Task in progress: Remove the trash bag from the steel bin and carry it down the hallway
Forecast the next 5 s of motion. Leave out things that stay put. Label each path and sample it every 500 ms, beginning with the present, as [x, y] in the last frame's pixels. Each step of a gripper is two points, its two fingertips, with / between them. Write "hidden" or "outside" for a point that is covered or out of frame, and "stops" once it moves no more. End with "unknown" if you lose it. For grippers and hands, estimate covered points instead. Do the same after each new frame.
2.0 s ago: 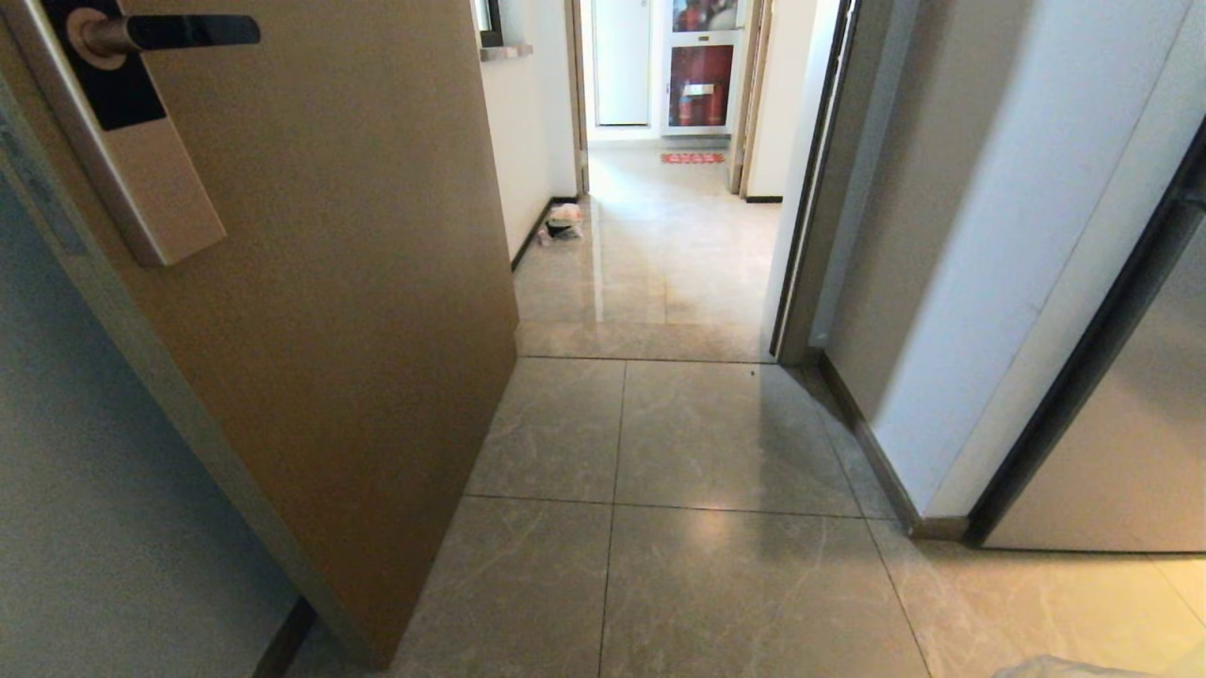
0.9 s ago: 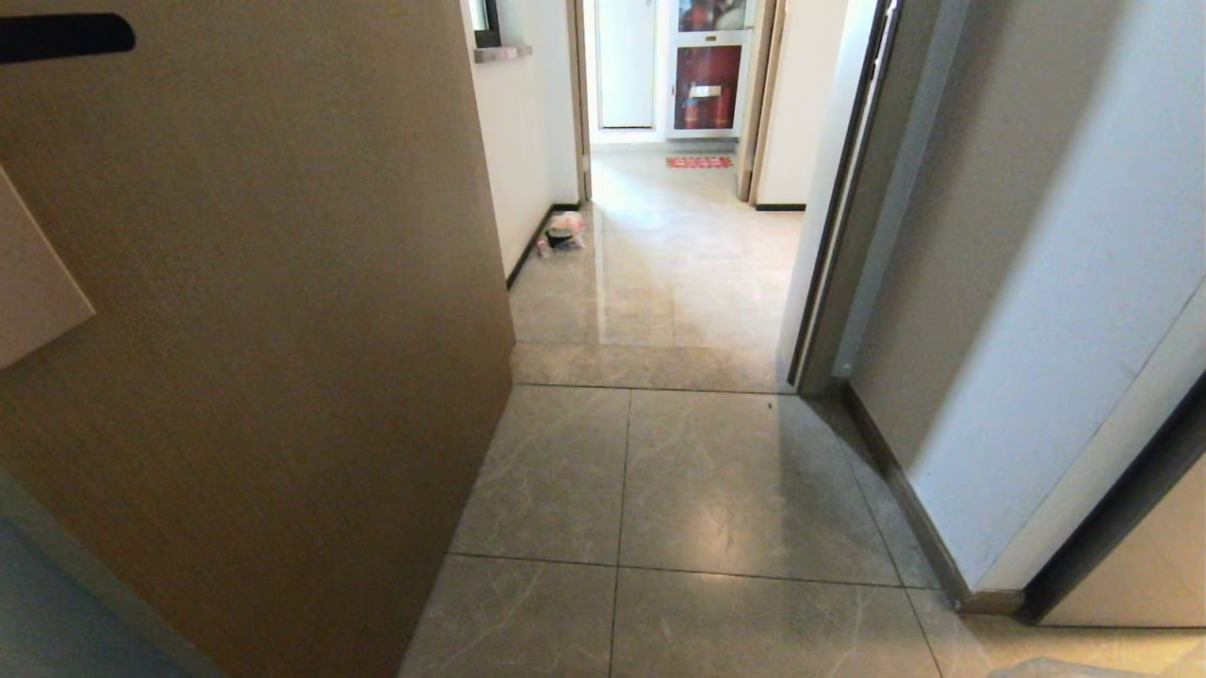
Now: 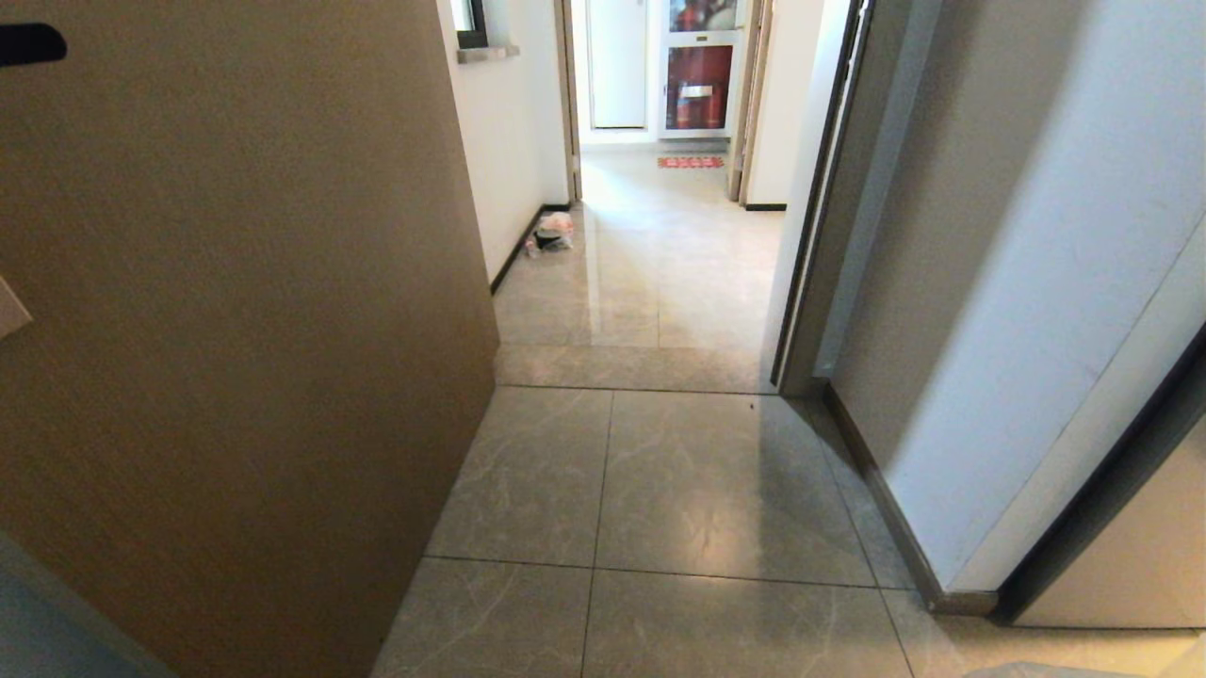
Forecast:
translucent white trash bag: [1119, 670] [1103, 667] [1089, 670] [1065, 670] [1044, 670] hidden [1063, 674] [1074, 672] [1069, 672] stops

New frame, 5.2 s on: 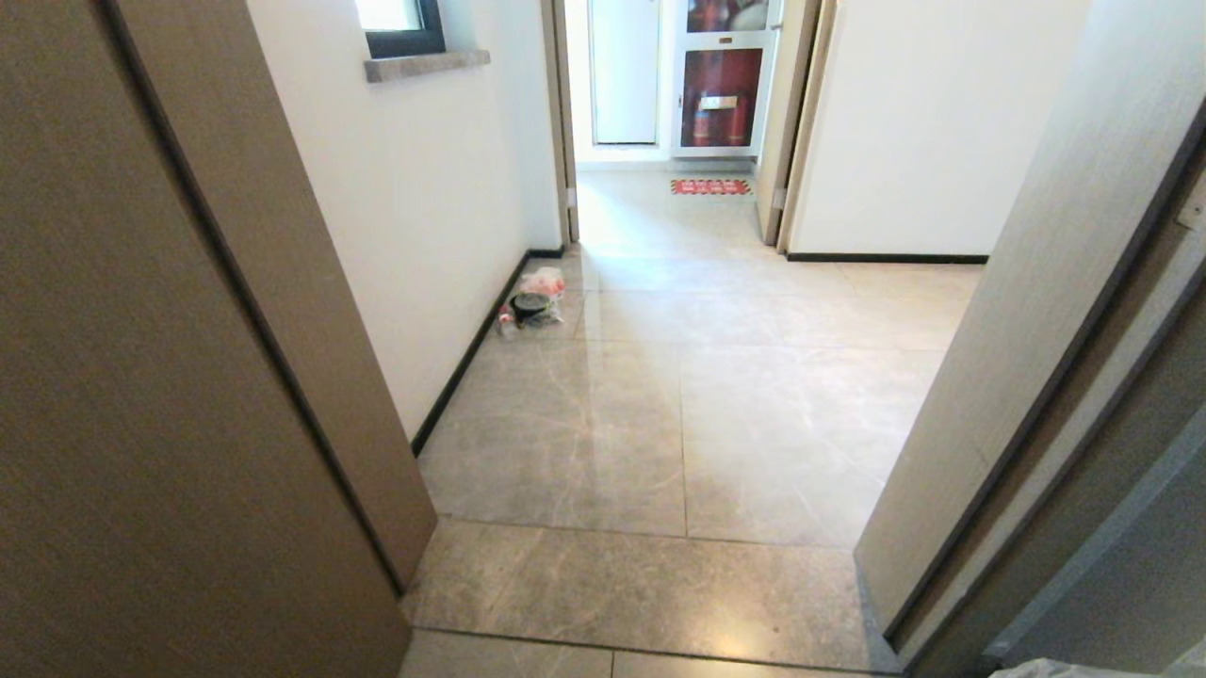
translucent white trash bag: [1059, 672] [1065, 671] [1067, 670] [1067, 670] hidden hidden hidden hidden [1146, 674] [1121, 674] [1111, 672]

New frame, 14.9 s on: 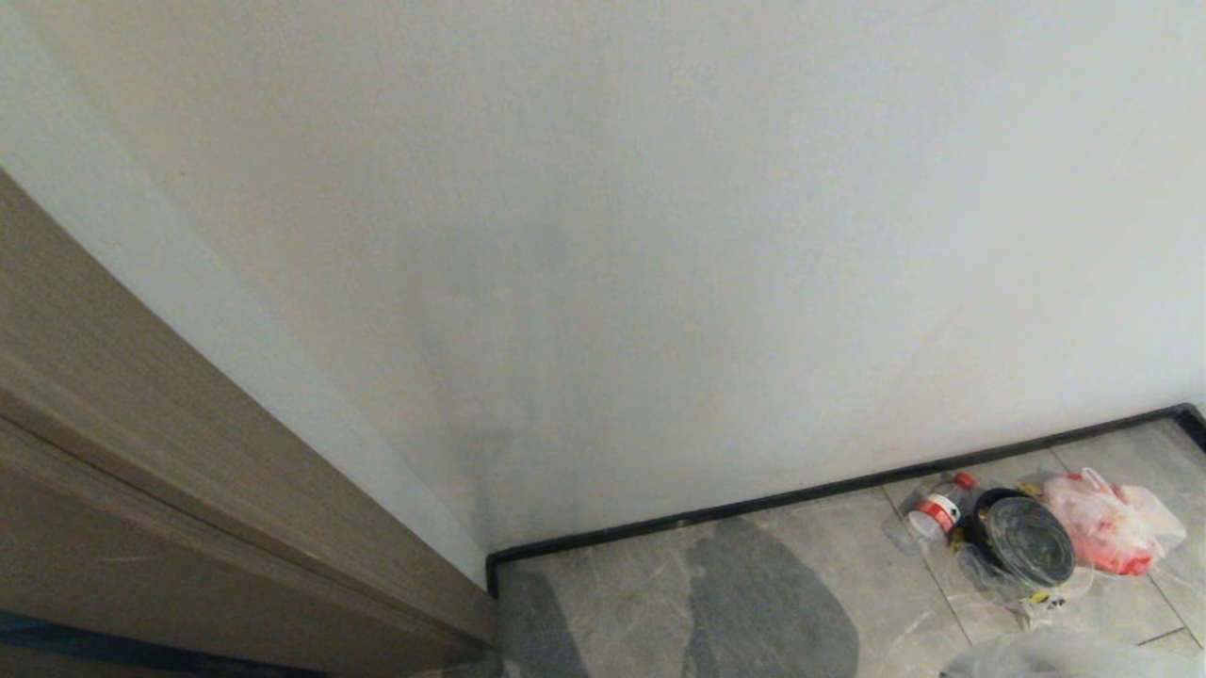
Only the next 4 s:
translucent white trash bag: [1070, 661] [1062, 609] [980, 569] [924, 584] [871, 594] [808, 599] [788, 601] stops
robot's right gripper: outside outside [1011, 492]/[1013, 491] [915, 503]/[916, 502] [892, 529]/[893, 528] [875, 566]/[900, 537] [913, 540]/[954, 503] [1082, 530]/[1084, 529] outside

